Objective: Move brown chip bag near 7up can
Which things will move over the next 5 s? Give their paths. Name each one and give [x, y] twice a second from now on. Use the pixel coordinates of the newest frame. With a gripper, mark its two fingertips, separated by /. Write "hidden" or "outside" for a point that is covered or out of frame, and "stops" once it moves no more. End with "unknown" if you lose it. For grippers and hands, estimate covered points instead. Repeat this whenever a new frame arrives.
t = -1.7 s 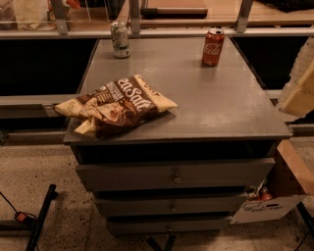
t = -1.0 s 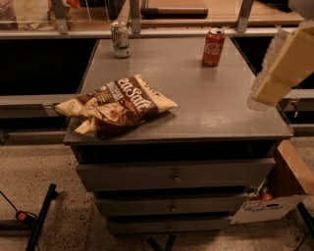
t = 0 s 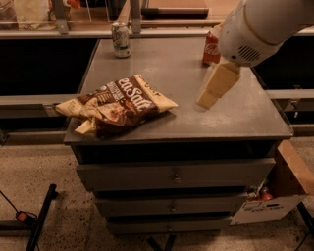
brown chip bag: [116, 106] [116, 106] [116, 106] [116, 106] [116, 106] [116, 106] [114, 107] [113, 108] [112, 107] [115, 106] [121, 100]
robot gripper with yellow fingers: [200, 108]/[209, 31] [188, 113]/[199, 46] [174, 118]/[183, 57] [160, 123]/[164, 66] [151, 126]/[153, 74] [141, 127]/[143, 81] [134, 124]/[135, 94] [131, 120]/[131, 105] [131, 118]/[131, 106] [133, 111]/[132, 100] [137, 95]/[136, 84]

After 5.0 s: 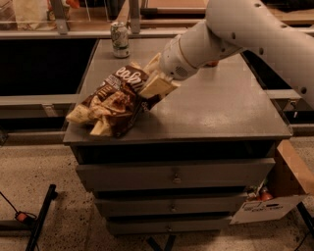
brown chip bag: [121, 100] [136, 87] [147, 75] [154, 66] [155, 59] [155, 60] [154, 60] [153, 60] [153, 59] stops
robot gripper with yellow fingers: [137, 95]/[136, 84] [150, 84]/[149, 73] [161, 74]/[160, 64] [167, 66]/[167, 56] [169, 59]/[169, 51] [168, 60]/[168, 51] [167, 60]/[167, 52] [166, 60]/[166, 52] [166, 60]/[166, 52] [165, 59]/[165, 51] [163, 57]/[164, 49]

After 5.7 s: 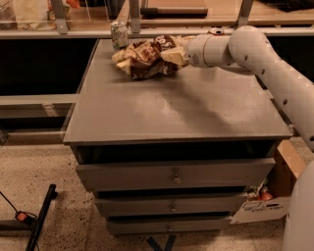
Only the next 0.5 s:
robot gripper with yellow fingers: [160, 55]/[163, 46] [158, 65]/[170, 41]

